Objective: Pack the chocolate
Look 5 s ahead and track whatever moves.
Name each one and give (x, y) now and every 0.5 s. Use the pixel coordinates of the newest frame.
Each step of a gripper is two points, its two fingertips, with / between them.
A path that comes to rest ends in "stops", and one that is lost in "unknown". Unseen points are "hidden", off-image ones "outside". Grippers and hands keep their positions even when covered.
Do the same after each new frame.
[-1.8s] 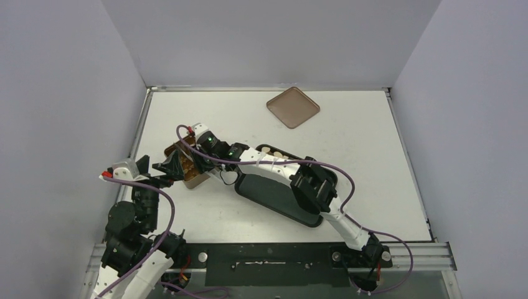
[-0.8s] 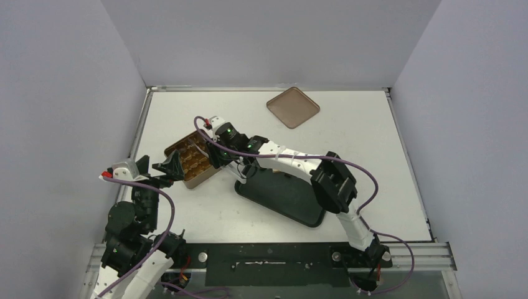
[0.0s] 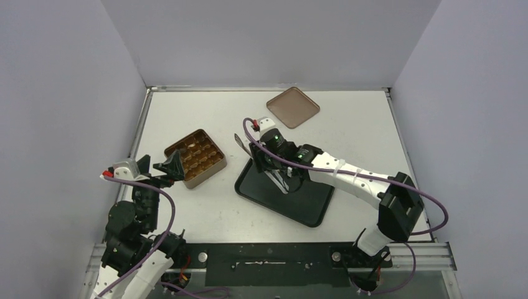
metal tongs: (263, 163) (280, 177) (296, 191) (298, 195) stops
right gripper: (259, 168)/(270, 163) (275, 181)/(287, 176) (290, 192)/(302, 189) (293, 197)/(304, 193) (293, 198)/(303, 195) stops

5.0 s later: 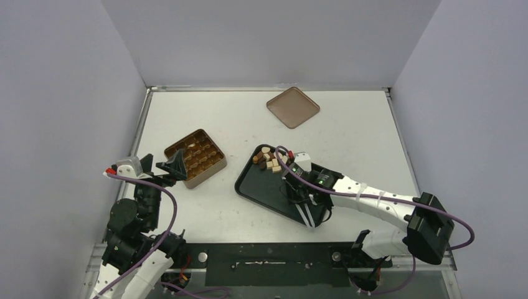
metal tongs: (298, 199) (296, 203) (293, 201) (273, 189) (230, 173) (202, 168) (194, 168) (192, 168) (195, 166) (209, 161) (237, 156)
dark chocolate piece: (279, 176) (279, 176) (277, 174) (255, 163) (209, 148) (178, 147) (170, 150) stops
right gripper: (294, 202)/(303, 198) (292, 203)/(300, 201) (289, 201)/(297, 199) (269, 191)/(277, 187) (228, 176)/(235, 171) (200, 172)/(207, 166) (193, 172)/(199, 167) (191, 172)/(198, 166) (194, 171)/(201, 165) (206, 165)/(214, 159) (233, 161)/(243, 155)

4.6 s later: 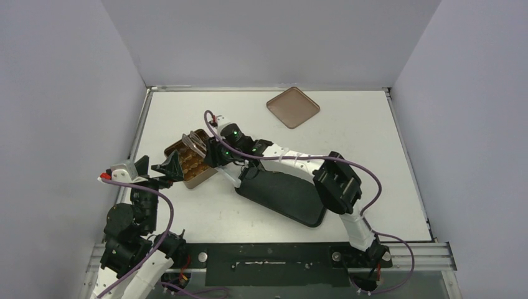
metal tongs: (213, 159) (244, 155) (274, 173) (286, 182) (298, 191) (300, 194) (301, 193) (301, 191) (300, 193) (302, 194) (299, 191)
right gripper: (210, 164)/(218, 157) (239, 160)/(250, 154) (269, 177)/(280, 172) (280, 186)/(292, 181) (292, 192)/(304, 188) stops

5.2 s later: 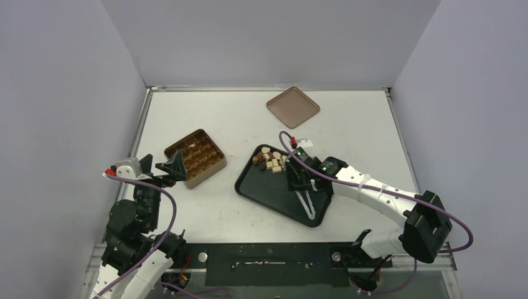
metal tongs: (298, 189) (300, 194) (300, 192) (299, 191) (294, 186) (266, 169) (238, 162) (231, 163) (229, 163) (236, 162) (259, 164)
brown chocolate piece: (285, 168) (285, 168) (284, 166) (283, 164) (277, 160) (246, 141) (216, 139) (209, 143) stops
left gripper: (152, 154)/(181, 150) (151, 154)/(180, 150) (151, 154)/(180, 150) (151, 154)/(180, 150) (150, 155)/(179, 150) (147, 156)/(176, 150) (142, 157)/(171, 150) (141, 158)/(170, 149) (140, 158)/(170, 149) (142, 157)/(172, 149) (150, 154)/(178, 147)
right gripper: (292, 190)/(304, 187) (294, 195)/(305, 192) (295, 193)/(305, 190) (295, 191)/(304, 188) (290, 187)/(299, 184) (262, 172)/(271, 167) (235, 166)/(243, 161) (228, 167)/(236, 162) (226, 167)/(234, 161) (231, 166)/(241, 159) (254, 168)/(265, 162)

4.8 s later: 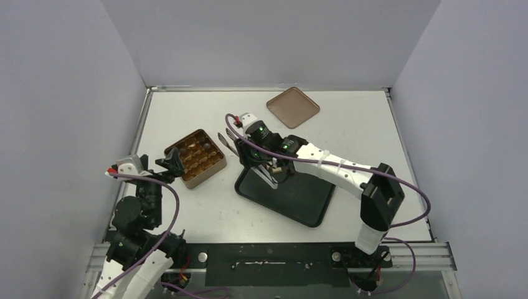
metal tongs: (249, 159) (281, 175) (299, 186) (302, 191) (303, 194) (303, 196) (301, 192) (283, 178) (249, 165) (226, 162) (222, 164)
dark chocolate piece: (287, 173) hidden hidden hidden (287, 173) (287, 173) (285, 168) (265, 153) (227, 142) (202, 141) (198, 144)
left gripper: (146, 154)/(176, 148) (159, 152)/(182, 146) (156, 152)/(184, 146) (154, 151)/(184, 146) (154, 150)/(185, 146) (154, 150)/(184, 146) (153, 150)/(184, 146) (151, 151)/(181, 147) (148, 152)/(178, 148) (145, 153)/(174, 148) (143, 154)/(173, 149)
right gripper: (244, 164)/(255, 158) (275, 177)/(287, 172) (293, 188)/(305, 184) (296, 192)/(307, 188) (298, 196)/(308, 191) (299, 197)/(308, 193) (297, 192)/(305, 188) (279, 180)/(287, 175) (245, 169)/(253, 163) (223, 165)/(230, 160) (218, 166)/(225, 160)

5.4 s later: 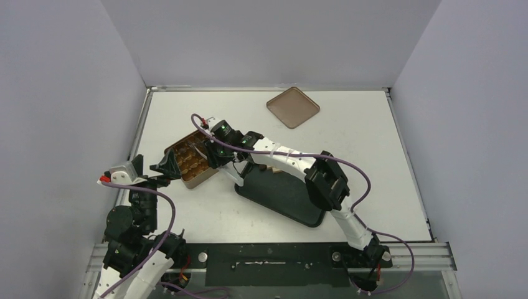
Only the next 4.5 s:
metal tongs: (219, 165) (219, 166) (223, 163) (256, 163) (279, 174) (293, 190) (295, 193) (293, 195) stops
right gripper: (214, 167)/(221, 161) (213, 168)/(221, 161) (218, 166)/(227, 159) (251, 167)/(261, 161) (274, 177)/(285, 172) (287, 190)/(297, 185) (289, 194)/(299, 189) (288, 196)/(298, 191) (286, 196)/(296, 192) (285, 197)/(295, 194)

